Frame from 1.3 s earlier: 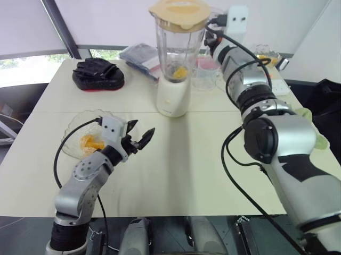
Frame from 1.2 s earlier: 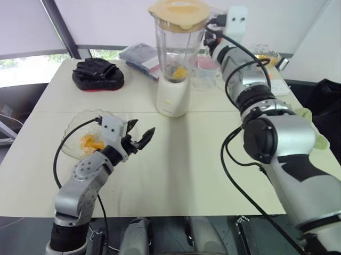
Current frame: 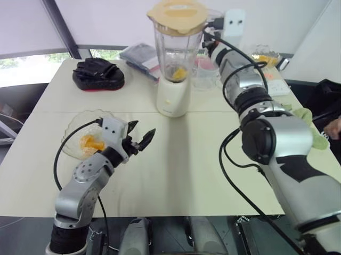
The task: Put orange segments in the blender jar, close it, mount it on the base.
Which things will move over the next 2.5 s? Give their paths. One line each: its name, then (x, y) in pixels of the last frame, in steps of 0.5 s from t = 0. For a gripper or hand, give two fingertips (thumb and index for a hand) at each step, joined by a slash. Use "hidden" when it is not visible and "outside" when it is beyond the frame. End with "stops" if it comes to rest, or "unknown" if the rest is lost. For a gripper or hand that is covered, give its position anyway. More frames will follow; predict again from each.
clear blender jar: (179, 43) (180, 50) stops
yellow blender lid: (178, 15) (179, 24) stops
right gripper: (207, 33)/(213, 33) (207, 40)/(214, 40) (206, 42)/(215, 41) (197, 57)/(217, 53) (196, 76)/(215, 70) (194, 91)/(213, 85)
human hand: (336, 138)/(324, 132) (328, 144)/(318, 138) (321, 143)/(311, 138) stops

